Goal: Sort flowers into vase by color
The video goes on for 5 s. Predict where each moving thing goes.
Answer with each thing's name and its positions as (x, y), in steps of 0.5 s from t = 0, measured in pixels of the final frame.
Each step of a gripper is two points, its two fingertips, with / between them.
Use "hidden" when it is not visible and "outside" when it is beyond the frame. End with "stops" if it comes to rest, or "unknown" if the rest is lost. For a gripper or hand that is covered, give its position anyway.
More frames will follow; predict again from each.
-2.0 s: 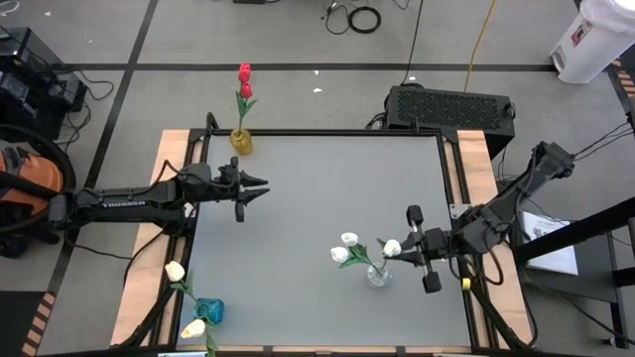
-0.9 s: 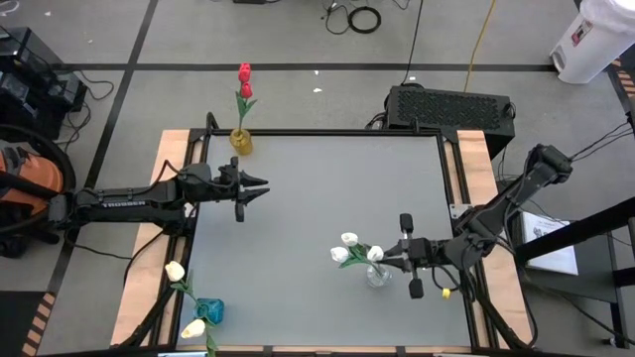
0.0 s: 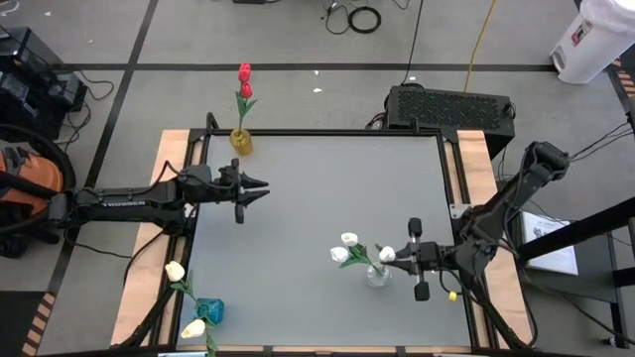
white tulip: (384, 258) (389, 255) (390, 256) (383, 258) (373, 255) stops
robot's right gripper: (381, 260)/(381, 260) (385, 260)/(385, 260) (385, 263)/(385, 263) (385, 267)/(384, 262) (386, 269)/(384, 258) (387, 269)/(386, 255) (400, 255)/(398, 241) (412, 228)/(412, 215) (418, 213)/(419, 200) (417, 209)/(419, 197) (411, 214)/(413, 203)

